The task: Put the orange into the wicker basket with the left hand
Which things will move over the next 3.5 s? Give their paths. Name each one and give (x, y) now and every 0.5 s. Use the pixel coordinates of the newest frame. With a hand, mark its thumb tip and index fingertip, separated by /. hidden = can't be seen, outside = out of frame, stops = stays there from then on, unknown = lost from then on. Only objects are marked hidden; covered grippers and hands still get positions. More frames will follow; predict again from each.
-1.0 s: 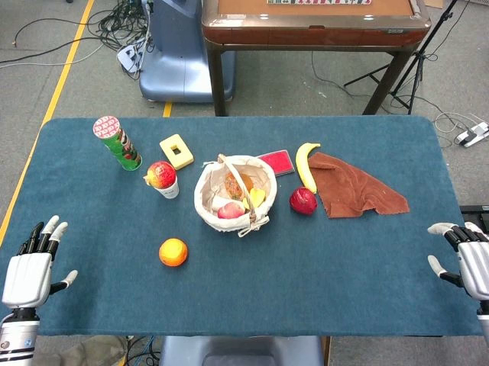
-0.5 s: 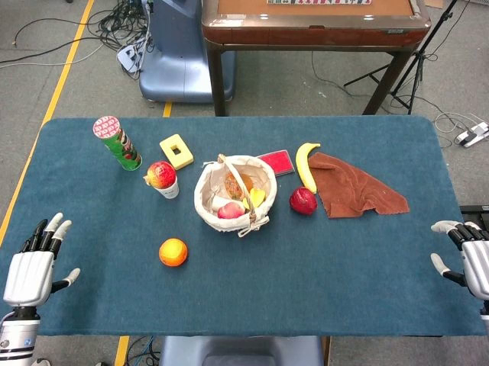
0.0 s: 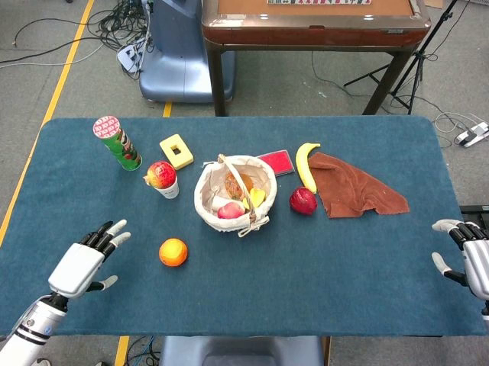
orange: (173, 252) (173, 252) (173, 252) (174, 250) (175, 240) (190, 227) (203, 213) (219, 190)
left hand: (116, 278)/(129, 234) (148, 278)/(170, 240) (166, 273)/(189, 239) (172, 267)/(191, 240) (175, 257)/(189, 229) (191, 243)/(203, 215) (205, 230)/(219, 199) (199, 220)/(215, 186)

